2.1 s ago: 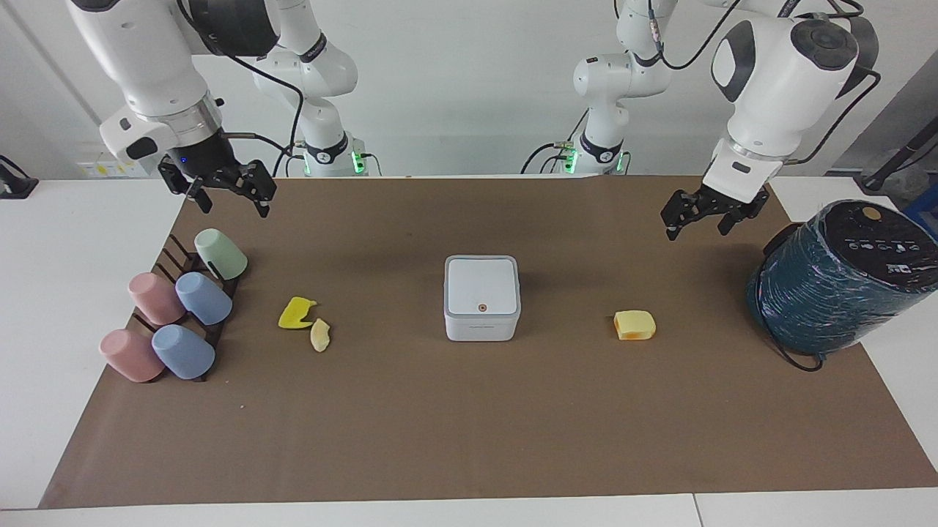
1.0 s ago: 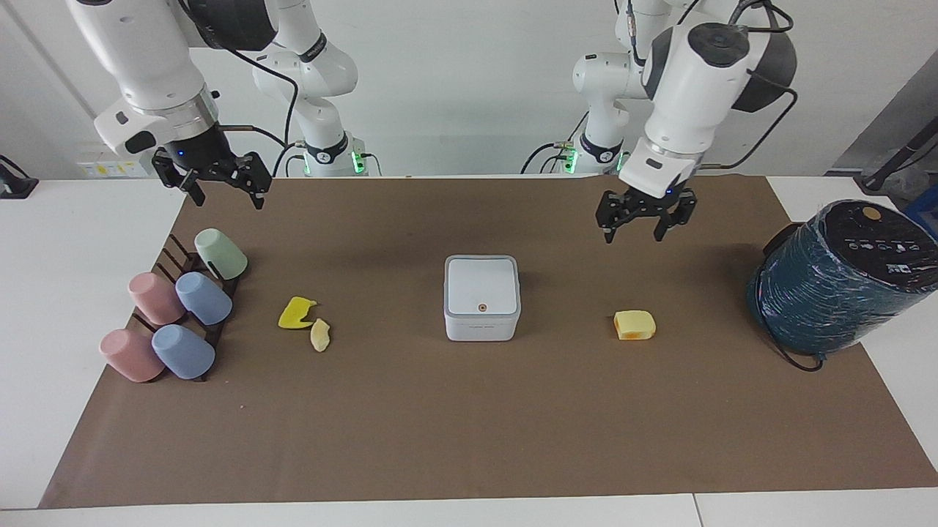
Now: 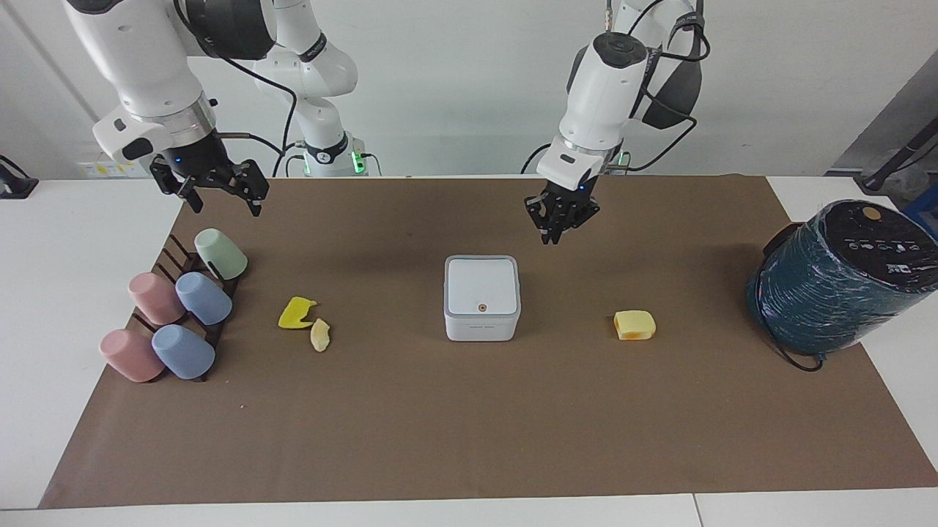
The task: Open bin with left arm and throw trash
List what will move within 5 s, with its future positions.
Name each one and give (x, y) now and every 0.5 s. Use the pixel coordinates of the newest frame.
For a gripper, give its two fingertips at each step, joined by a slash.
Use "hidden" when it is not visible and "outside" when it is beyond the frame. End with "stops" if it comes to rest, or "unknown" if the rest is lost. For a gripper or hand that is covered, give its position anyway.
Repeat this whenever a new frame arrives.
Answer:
white bin lid: (481, 285) (481, 285) (481, 284) (482, 264) (482, 252) stops
pale cream food scrap: (319, 335) (319, 335) (319, 335) (319, 335) (318, 336) (355, 326) (421, 309) (489, 295) (493, 305) stops
yellow-orange bread chunk: (635, 325) (635, 325) (635, 325) (635, 325) (635, 325) (635, 325) (635, 325) (634, 326) (634, 326) (637, 323) (645, 304)
robot's left gripper: (495, 268)/(499, 268) (478, 291)/(482, 291) (474, 291)/(481, 291) (549, 286)/(556, 285) (587, 297)/(598, 296) (618, 305)/(657, 303) (619, 322)/(656, 319) (612, 335)/(648, 332) (619, 337)/(640, 336) (633, 332)/(639, 332) (646, 305)/(652, 305)
robot's right gripper: (219, 240)/(270, 241) (260, 298)/(309, 295) (289, 338)/(335, 332) (295, 347)/(338, 339) (309, 348)/(330, 344) (333, 340)/(337, 339) (411, 323)/(414, 323) (483, 296)/(491, 296) (456, 295)/(492, 296) (329, 333)/(372, 331) (266, 324)/(308, 315)

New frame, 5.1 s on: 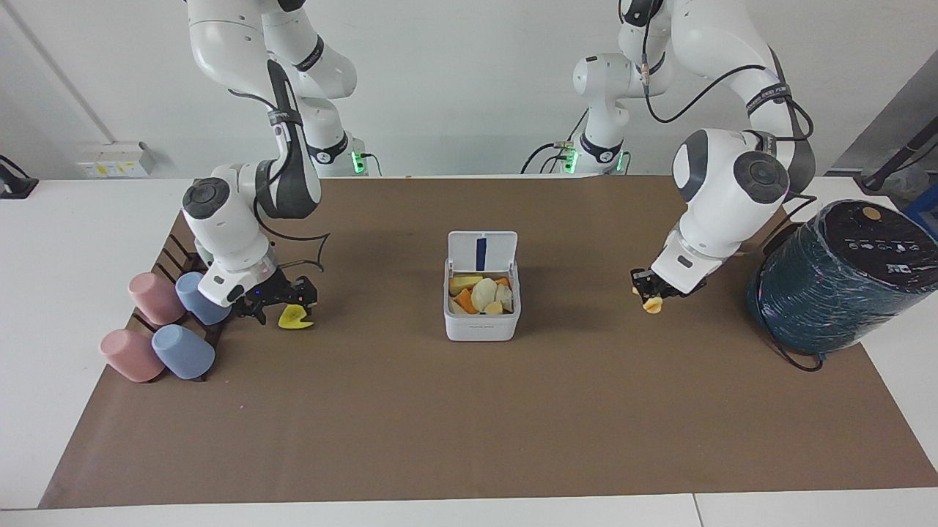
bright yellow peel: (295, 315) (295, 315) (295, 316) (326, 303) (446, 289) (473, 293) (468, 300) stops
yellow-orange bread chunk: (648, 299) (660, 268) (686, 243) (703, 216) (691, 224) (649, 236) (588, 256) (536, 277) (491, 295) stops
robot's left gripper: (645, 296)/(651, 296) (667, 261)/(673, 261) (706, 214)/(712, 214) (703, 218)/(709, 218) (690, 227)/(696, 226) (653, 242)/(659, 241) (572, 265)/(577, 264) (518, 295)/(523, 294) (482, 297)/(487, 296) (478, 299)/(491, 297) (473, 285)/(511, 277)
robot's right gripper: (268, 320)/(309, 311) (277, 318)/(308, 311) (292, 315)/(294, 315) (362, 294)/(363, 294) (460, 288)/(461, 288) (465, 284)/(488, 286) (400, 300)/(441, 302) (293, 290)/(341, 293) (229, 221)/(281, 226) (210, 195)/(262, 201) (210, 196)/(263, 199)

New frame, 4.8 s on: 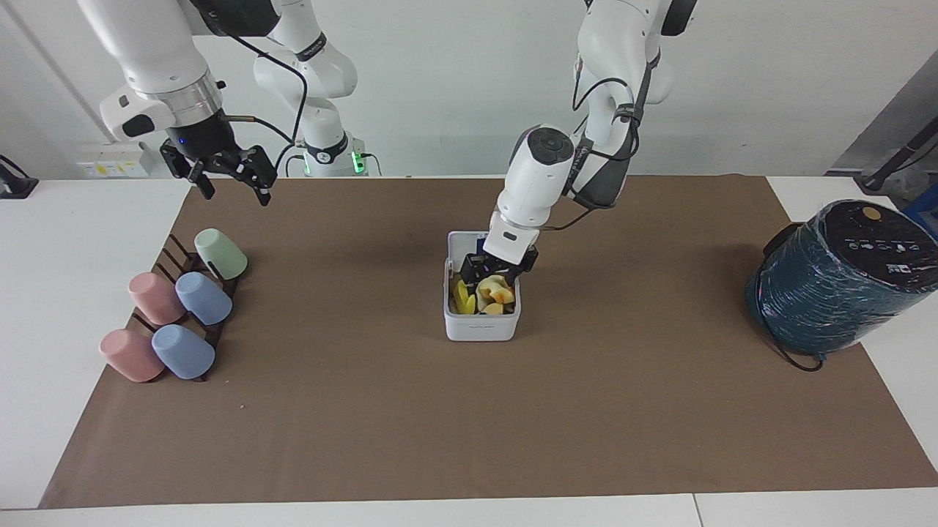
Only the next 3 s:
robot's left gripper: (472, 293)/(505, 285) (492, 276)/(530, 266) (602, 262)/(642, 253) (681, 232)/(723, 228) (698, 206)/(745, 201) (701, 204)/(748, 199) (707, 205)/(759, 203)

